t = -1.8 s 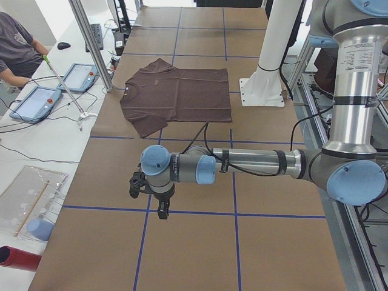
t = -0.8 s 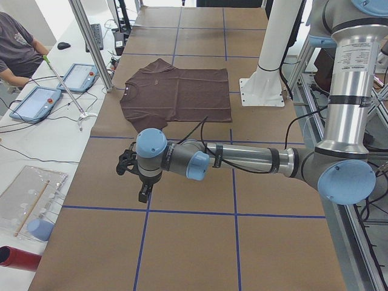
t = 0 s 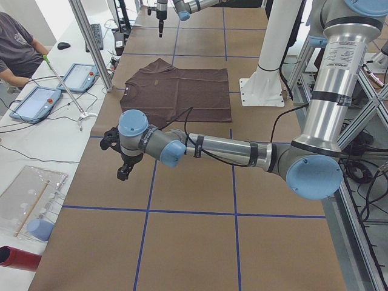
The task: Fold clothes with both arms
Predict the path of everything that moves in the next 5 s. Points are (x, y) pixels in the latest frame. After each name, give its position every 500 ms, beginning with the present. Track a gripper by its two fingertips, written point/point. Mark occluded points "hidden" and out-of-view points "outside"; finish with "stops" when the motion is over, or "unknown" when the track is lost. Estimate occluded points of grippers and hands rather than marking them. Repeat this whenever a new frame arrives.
robot's left gripper: (126, 177)/(138, 160) (123, 169)/(135, 152) (122, 166)/(134, 150) (122, 165)/(133, 149) (121, 164)/(133, 148) (121, 163)/(132, 147) (120, 162)/(132, 146) (120, 163)/(132, 146) (119, 160)/(131, 145) (121, 141)/(130, 127) (139, 134)/(140, 120)
robot's right gripper: (161, 38)/(161, 34) (157, 53)/(159, 47) (160, 60)/(163, 54) (160, 62)/(163, 57) (161, 63)/(162, 59) (160, 62)/(160, 61) (155, 61)/(155, 61) (155, 71)/(155, 71) (157, 77)/(157, 74) (155, 70)/(157, 65) (157, 54)/(160, 47)

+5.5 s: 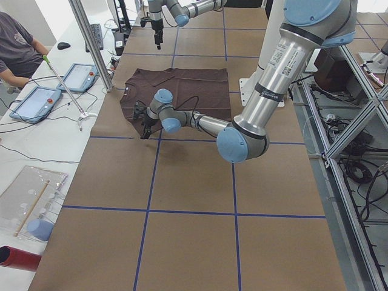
robot's left gripper: (143, 138)/(143, 126) (145, 140)/(145, 129) (144, 138)/(145, 132) (144, 132)/(144, 132) (142, 115)/(142, 115) (147, 99)/(147, 98) (151, 99)/(151, 95) (158, 98)/(158, 87) (169, 99)/(172, 87) (172, 96)/(174, 83) (172, 95)/(175, 82)
robot's right gripper: (160, 50)/(162, 44) (160, 50)/(162, 44) (160, 50)/(162, 44) (160, 50)/(162, 44) (160, 50)/(163, 44) (161, 50)/(163, 44) (161, 50)/(163, 44) (170, 52)/(173, 47) (196, 62)/(198, 57) (216, 71)/(217, 66) (221, 72)/(222, 66)

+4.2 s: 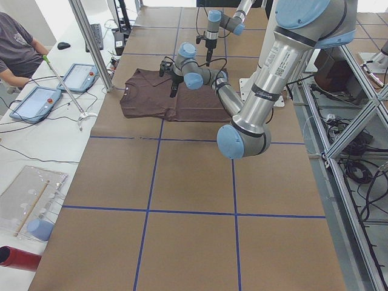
robot's left gripper: (171, 97)/(174, 85) (172, 95)/(175, 83) (172, 95)/(175, 82) (172, 95)/(175, 83) (172, 95)/(174, 83) (183, 106)/(183, 93) (215, 117)/(210, 105) (229, 123)/(224, 112) (229, 124)/(225, 114) (228, 122)/(225, 117) (227, 118)/(227, 118)
robot's right gripper: (208, 67)/(209, 62) (218, 71)/(219, 66) (223, 72)/(224, 66) (224, 72)/(225, 69) (224, 71)/(224, 71) (224, 69)/(224, 69) (223, 67)/(223, 67) stops

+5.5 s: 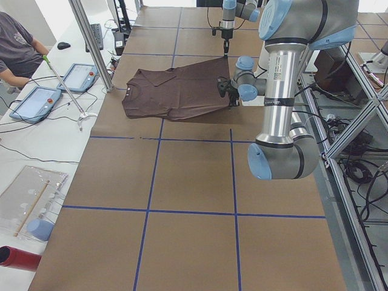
robot's left gripper: (230, 107)/(230, 106) (246, 94)/(246, 93) (230, 91)/(230, 91) (194, 96)/(194, 96) (167, 104)/(167, 104) (155, 110)/(155, 110) (154, 107)/(154, 106) (153, 108)/(154, 103) (157, 104)/(158, 92) (158, 101)/(160, 89) (158, 101)/(160, 89)
robot's right gripper: (226, 59)/(226, 59) (239, 49)/(239, 49) (221, 50)/(221, 50) (188, 47)/(188, 47) (169, 50)/(169, 50) (157, 55)/(157, 55) (156, 57)/(156, 57) (157, 60)/(158, 58) (174, 62)/(176, 58) (189, 68)/(191, 63) (193, 71)/(194, 67)

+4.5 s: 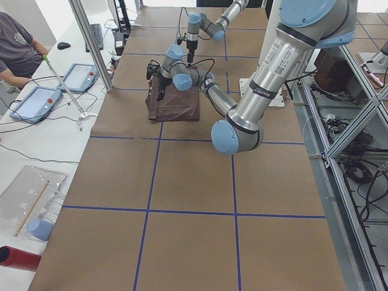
dark brown T-shirt: (174, 95) (176, 93) (178, 91) (183, 89) (194, 84) (205, 80) (210, 78) (210, 78) (210, 78) (208, 79) (199, 84)
robot's left gripper: (158, 101)/(160, 89) (158, 101)/(160, 89) (158, 102)/(160, 90) (159, 102)/(160, 90) (159, 101)/(161, 89) (179, 102)/(177, 89) (207, 106)/(201, 95) (216, 106)/(209, 97) (216, 105)/(211, 99) (213, 102)/(213, 102) (194, 104)/(194, 104)
robot's right gripper: (189, 68)/(191, 63) (193, 71)/(194, 67) (195, 69)/(195, 69) (218, 62)/(218, 62) (245, 59)/(245, 58) (228, 53)/(228, 50) (212, 44)/(213, 43) (209, 43)/(210, 41) stops

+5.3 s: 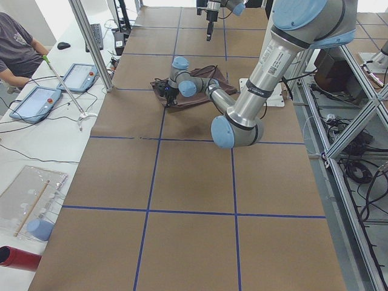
dark brown T-shirt: (194, 88) (184, 91) (175, 95) stops
robot's left gripper: (168, 107)/(167, 107) (140, 97)/(140, 97) (137, 100)/(137, 94) (143, 101)/(143, 90) (163, 95)/(162, 83) (177, 92)/(177, 80) stops
robot's right gripper: (208, 42)/(209, 41) (207, 43)/(208, 41) (207, 44)/(208, 42) (202, 50)/(204, 47) (200, 64)/(202, 58) (207, 79)/(208, 71) (209, 83)/(209, 74) (209, 82)/(210, 73) (210, 81)/(211, 72) (210, 77)/(211, 67) (210, 73)/(210, 63)

